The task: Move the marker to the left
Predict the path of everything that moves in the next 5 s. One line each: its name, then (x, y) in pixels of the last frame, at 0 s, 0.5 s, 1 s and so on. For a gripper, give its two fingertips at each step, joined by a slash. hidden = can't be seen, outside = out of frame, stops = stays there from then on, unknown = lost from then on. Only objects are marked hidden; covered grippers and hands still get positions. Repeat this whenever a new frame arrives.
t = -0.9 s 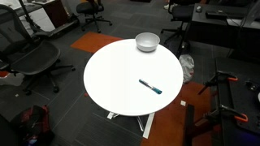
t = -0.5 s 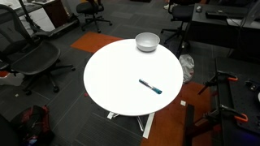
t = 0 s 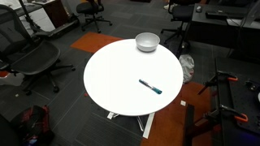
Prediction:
gripper: outside (218, 47)/(216, 65) (196, 66)/(187, 83) (182, 75)/(174, 90) (171, 75)/(162, 88) (162, 78)/(153, 90) (159, 78)/(149, 90) (157, 78)/(147, 89) (157, 80)/(147, 90) (154, 85)/(150, 89) (151, 87)/(149, 89)

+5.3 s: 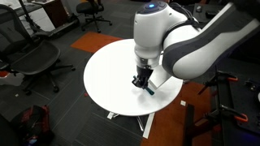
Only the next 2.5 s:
teal marker: (144, 86) (129, 76) (118, 73) (112, 75) (110, 79) (111, 82)
gripper: (146, 85)/(143, 87) (131, 75)/(128, 76) (118, 71)/(115, 72) (113, 76)/(110, 77) (112, 80)/(109, 80) (115, 79)/(103, 81)

